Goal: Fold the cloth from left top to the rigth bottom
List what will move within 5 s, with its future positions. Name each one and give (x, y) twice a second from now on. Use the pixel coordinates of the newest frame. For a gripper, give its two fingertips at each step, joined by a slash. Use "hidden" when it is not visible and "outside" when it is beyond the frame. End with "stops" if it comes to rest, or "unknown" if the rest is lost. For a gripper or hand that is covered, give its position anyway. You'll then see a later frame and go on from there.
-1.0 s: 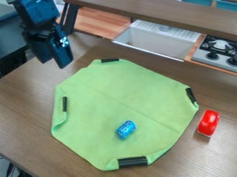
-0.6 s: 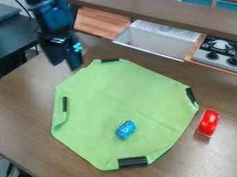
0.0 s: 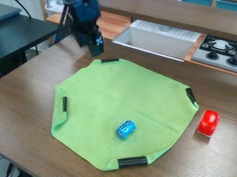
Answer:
green cloth with black taped corners: (121, 110) (121, 110) (121, 110) (121, 110) (121, 110) (121, 111) (121, 112) (121, 115) (120, 122) (118, 125) (116, 127)
black robot gripper: (84, 46)/(97, 55) (95, 45)/(105, 54) (104, 46)/(113, 56) (105, 49)/(114, 59) (106, 52)/(113, 62) (109, 62)/(112, 66) (106, 70)/(107, 73) (101, 79)/(103, 82) (100, 100)/(102, 105) (100, 121)/(102, 125) (100, 141)/(102, 146)

